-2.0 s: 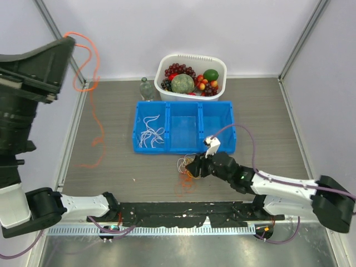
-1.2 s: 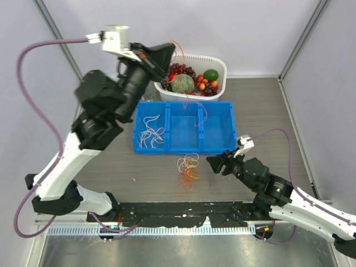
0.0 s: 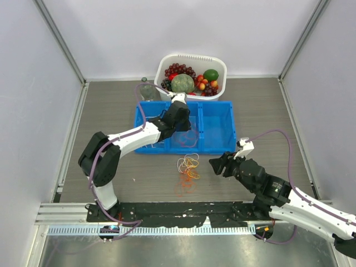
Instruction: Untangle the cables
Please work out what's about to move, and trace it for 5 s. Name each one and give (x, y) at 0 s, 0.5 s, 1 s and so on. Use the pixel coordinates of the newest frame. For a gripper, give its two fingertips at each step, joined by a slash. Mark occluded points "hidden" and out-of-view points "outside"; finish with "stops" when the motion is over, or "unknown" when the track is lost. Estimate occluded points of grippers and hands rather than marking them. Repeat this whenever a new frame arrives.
orange cable: (186, 180) (186, 180) (186, 180) (186, 180) (187, 179) (186, 178) (183, 177) (183, 175) (185, 170) (183, 167) (178, 169)
orange cable: (184, 187) (184, 187) (184, 187) (184, 187) (185, 185) (185, 182) (184, 180) (184, 178) (186, 176) (191, 172) (199, 168)
yellow cable: (191, 168) (191, 168) (191, 168) (191, 168) (191, 167) (190, 169) (189, 171) (189, 172) (189, 171) (193, 171) (202, 172)
robot's left gripper: (188, 124)/(189, 124) (178, 119)/(193, 119) (175, 164)/(186, 167) (176, 178)/(181, 181) (182, 184)/(189, 187) (183, 188)/(184, 188) (179, 181)/(179, 181) (180, 178)/(180, 179) (185, 174)/(185, 174) (189, 160)/(189, 160) (167, 167)/(167, 167)
robot's right gripper: (210, 161)/(219, 159) (203, 165)/(212, 163) (192, 174)/(200, 171) (191, 175)/(199, 173) (191, 175)/(199, 172) (192, 175)/(200, 173) (190, 176)/(198, 173) (185, 182)/(193, 176) (183, 173)/(192, 168) (194, 172)/(194, 172) (212, 163)/(212, 163)

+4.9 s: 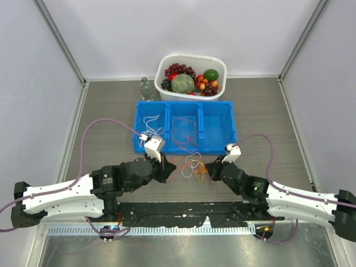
orange cable: (179, 167) (174, 174) (178, 173) (179, 171) (176, 149) (172, 116) (168, 97) (161, 97) (154, 89) (123, 84) (135, 106)
orange cable: (198, 169) (204, 167) (204, 167) (204, 167) (201, 167) (198, 166) (191, 167) (180, 172) (181, 178) (183, 188) (183, 189)
white cable: (191, 164) (196, 165) (196, 165) (196, 165) (197, 165) (195, 170) (186, 178) (168, 176) (166, 172) (185, 167) (187, 166)
yellow cable: (200, 172) (206, 171) (206, 170) (205, 170) (201, 167) (199, 166) (191, 168) (175, 171) (176, 174) (184, 180) (186, 178)
robot's left gripper: (175, 165)/(175, 165) (159, 178)/(163, 178) (153, 178)/(166, 179) (167, 171)/(167, 171) (173, 152)/(173, 152) (147, 95)/(147, 96) (159, 72)/(160, 72) (150, 71)/(151, 71) (144, 64)/(145, 64) (103, 40)/(103, 40) (126, 56)/(127, 56)
robot's right gripper: (206, 165)/(207, 165) (212, 165)/(212, 165) (206, 168)/(207, 168) (201, 171)/(203, 170) (193, 171)/(201, 170) (199, 172)/(208, 171) (196, 174)/(206, 170) (180, 169)/(188, 160) (164, 160)/(167, 157) (187, 175)/(191, 173) (191, 161)/(200, 156)

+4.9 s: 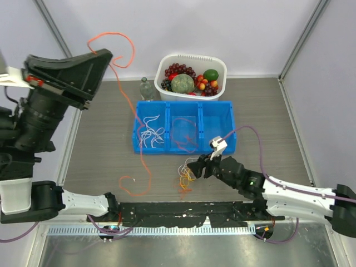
orange cable: (127, 108) (173, 93) (187, 103) (185, 125) (187, 133) stops
white cable: (186, 166) (188, 166) (189, 166) (189, 166) (189, 166) (189, 166) (189, 166) (189, 166) (189, 166) (184, 171) (180, 174)
robot's left gripper: (116, 51)/(116, 52) (158, 51)/(159, 52) (178, 53)/(179, 53) (184, 84)/(184, 85) (186, 125)/(187, 125) (178, 125)/(192, 126) (178, 162)/(190, 163) (179, 171)/(192, 173) (173, 172)/(188, 172) (172, 165)/(185, 166) (171, 156)/(182, 164)
robot's right gripper: (188, 164)/(198, 159) (202, 159)/(212, 155) (206, 159)/(217, 156) (208, 159)/(218, 156) (207, 160)/(218, 157) (205, 163)/(216, 159) (199, 166)/(210, 163) (197, 164)/(206, 163) (195, 162)/(198, 161) (188, 160)/(188, 160) (182, 171)/(182, 171)

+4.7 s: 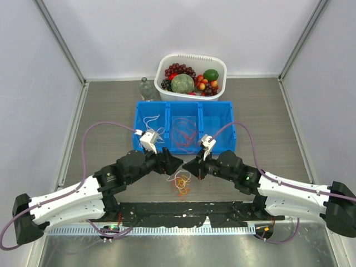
white cable: (180, 174) (181, 173) (182, 172) (183, 171) (176, 159) (161, 120) (145, 104) (156, 121) (178, 133) stops
yellow cable: (182, 183) (183, 184) (184, 185) (185, 185) (185, 182) (179, 155) (146, 146) (152, 172) (182, 173) (180, 169) (178, 167)
robot's left gripper: (169, 155)/(182, 160) (177, 164)/(185, 171) (182, 172)/(183, 173) (183, 164)/(184, 164) (174, 139)/(175, 140) (148, 95)/(148, 95) (130, 70)/(131, 70) (146, 90)/(146, 90) (177, 117)/(177, 117) (174, 116)/(175, 116) (173, 114)/(173, 114)
robot's right gripper: (183, 166)/(183, 166) (182, 173)/(182, 173) (184, 172)/(184, 171) (177, 175)/(180, 171) (179, 181)/(182, 178) (180, 181)/(183, 179) (180, 182)/(185, 179) (180, 168)/(187, 161) (189, 172)/(197, 167) (187, 176)/(196, 171) (184, 170)/(193, 165)

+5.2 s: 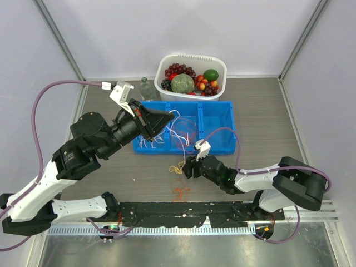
white cable: (179, 133) (167, 124) (106, 99) (71, 95) (31, 92) (92, 94) (157, 115) (147, 115) (147, 117) (149, 132) (150, 136)
yellow cable: (177, 168) (179, 158) (186, 160) (198, 156) (209, 152) (208, 152) (197, 156) (189, 165) stops
robot's left gripper: (173, 114)/(174, 114) (157, 96)/(157, 97) (65, 57)/(65, 58) (70, 34)/(70, 35) outside (103, 48)/(104, 48) (153, 80)/(154, 80) (136, 79)/(137, 79) (133, 80)/(133, 80) (144, 119)/(145, 119) (147, 126)/(148, 126)
robot's right gripper: (181, 166)/(190, 162) (183, 163)/(183, 163) (195, 167)/(195, 167) (202, 166)/(202, 166) (212, 163)/(212, 163) (212, 164)/(212, 164) (202, 166)/(202, 166) (196, 173)/(196, 173) stops

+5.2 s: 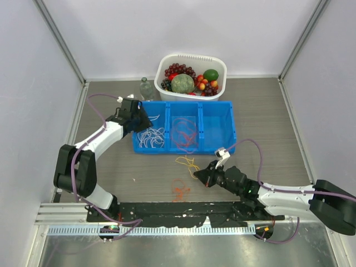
yellow cable: (188, 165) (188, 168) (188, 171) (188, 163) (196, 147) (212, 124) (213, 129) stops
robot's left gripper: (146, 128)/(152, 125) (153, 126)/(164, 123) (172, 166)/(184, 171) (174, 167)/(179, 169) (162, 162)/(175, 166) (164, 172)/(176, 174) (169, 180)/(178, 181) (172, 183)/(183, 185) (176, 189)/(181, 191) (174, 185)/(182, 188) (176, 183)/(176, 183)
robot's right gripper: (195, 173)/(195, 173) (195, 176)/(195, 176) (192, 177)/(192, 177) (191, 173)/(191, 173) (214, 144)/(214, 144) (214, 133)/(224, 134) (195, 170)/(201, 167) (187, 195)/(192, 191) (186, 190)/(191, 186) stops

